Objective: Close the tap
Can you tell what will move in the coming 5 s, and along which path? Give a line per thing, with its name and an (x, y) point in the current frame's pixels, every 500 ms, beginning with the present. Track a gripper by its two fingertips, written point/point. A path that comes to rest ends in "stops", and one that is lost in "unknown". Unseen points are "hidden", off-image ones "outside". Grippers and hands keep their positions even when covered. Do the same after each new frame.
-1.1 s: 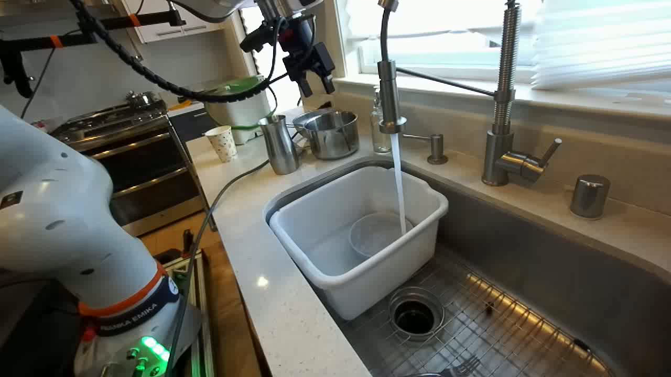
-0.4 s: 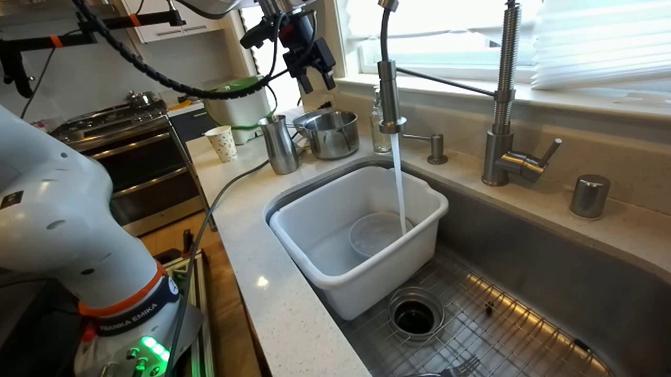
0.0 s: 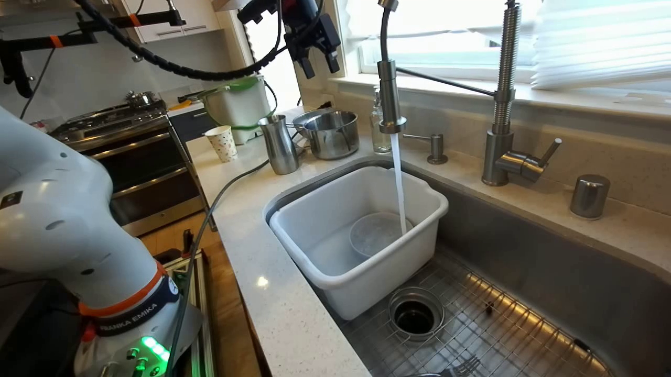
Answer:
gripper: (336, 71)/(313, 77) (325, 60)/(301, 67) (327, 56)/(297, 62) (325, 79)/(293, 78) (323, 91)/(291, 86) (323, 91)/(291, 86) (331, 104)/(297, 96) (371, 130)/(324, 115) (401, 138)/(351, 119) (426, 141)/(375, 126) (500, 160)/(444, 146)

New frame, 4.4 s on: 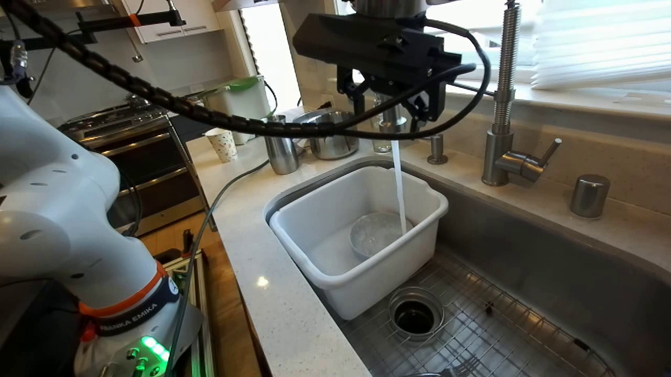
gripper: (411, 137)/(361, 121) (490, 158)/(434, 145) (534, 155)/(478, 140) (557, 153)/(500, 136) (557, 146)/(504, 129) (553, 145)/(502, 126) (544, 144)/(496, 123) (536, 142)/(489, 121) (538, 134)/(488, 115) (543, 123)/(477, 107) (471, 108)/(408, 85)

